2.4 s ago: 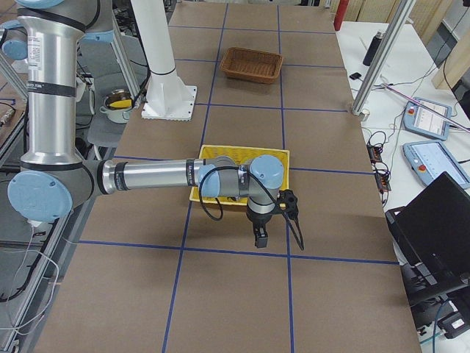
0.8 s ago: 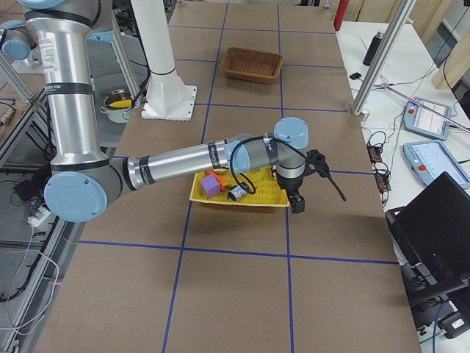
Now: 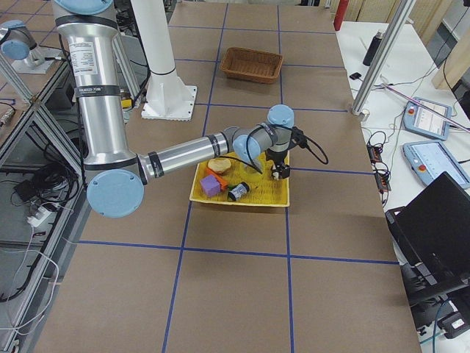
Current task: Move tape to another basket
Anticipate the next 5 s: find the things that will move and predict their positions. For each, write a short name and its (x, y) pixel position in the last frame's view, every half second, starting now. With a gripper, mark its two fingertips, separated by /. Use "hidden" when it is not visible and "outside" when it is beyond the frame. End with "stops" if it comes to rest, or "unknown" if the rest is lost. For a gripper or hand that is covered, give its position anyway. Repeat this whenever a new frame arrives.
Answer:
yellow tape roll: (253, 169) (253, 169) (253, 169) (257, 165) (274, 152) (291, 138) (303, 121) (305, 96) (301, 83) (298, 72) (293, 63)
robot's left gripper: outside outside outside outside outside outside outside outside/(291, 3) (300, 15)/(294, 18) (291, 36)/(284, 35) (286, 43)/(279, 40)
robot's right gripper: (268, 160)/(280, 177) (255, 164)/(266, 179) (250, 168)/(259, 183) (256, 170)/(259, 174) (269, 166)/(271, 169) (294, 154)/(296, 158) (308, 126)/(310, 130) (308, 102)/(309, 105) (302, 91)/(303, 94) (295, 75)/(297, 79) (291, 67)/(293, 70)

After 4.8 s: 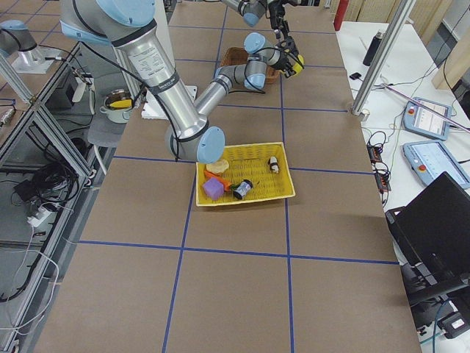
yellow tape roll: (295, 65) (289, 59) (284, 54) (282, 52) (281, 50) (280, 49) (277, 48) (270, 48) (264, 48) (263, 51) (261, 54)
robot's left gripper: (287, 41)/(280, 39) (285, 44)/(278, 40) (285, 44)/(277, 41) (282, 47)/(275, 44) (279, 50)/(275, 48) (280, 50)/(276, 48) (277, 49)/(275, 46) (270, 49)/(271, 45) (264, 48)/(265, 44) (263, 51)/(264, 48) (261, 53)/(261, 51)
robot's right gripper: (293, 70)/(294, 73) (286, 63)/(288, 67) (280, 59)/(282, 63) (279, 58)/(281, 61) (276, 55)/(280, 65) (272, 62)/(278, 77) (293, 94)/(297, 108) (304, 125)/(312, 141) (305, 158)/(314, 177) (286, 203)/(296, 226) (269, 222)/(279, 247)

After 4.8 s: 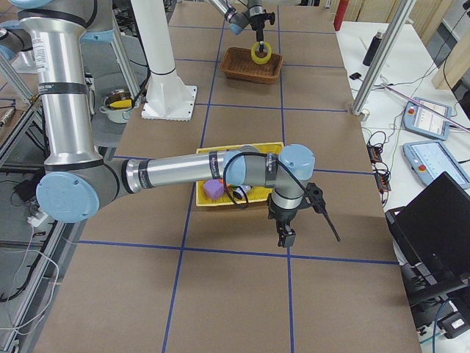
robot's left gripper: (261, 52)/(262, 50) (259, 53)/(258, 51) (260, 48)/(258, 45) (275, 33)/(272, 31) (290, 13)/(286, 16) outside/(288, 5) outside outside stops
robot's right gripper: (271, 219)/(281, 244) (269, 223)/(278, 248) (269, 222)/(278, 247) (269, 221)/(278, 247) (268, 222)/(277, 248) (267, 224)/(275, 249) (265, 225)/(273, 251) stops

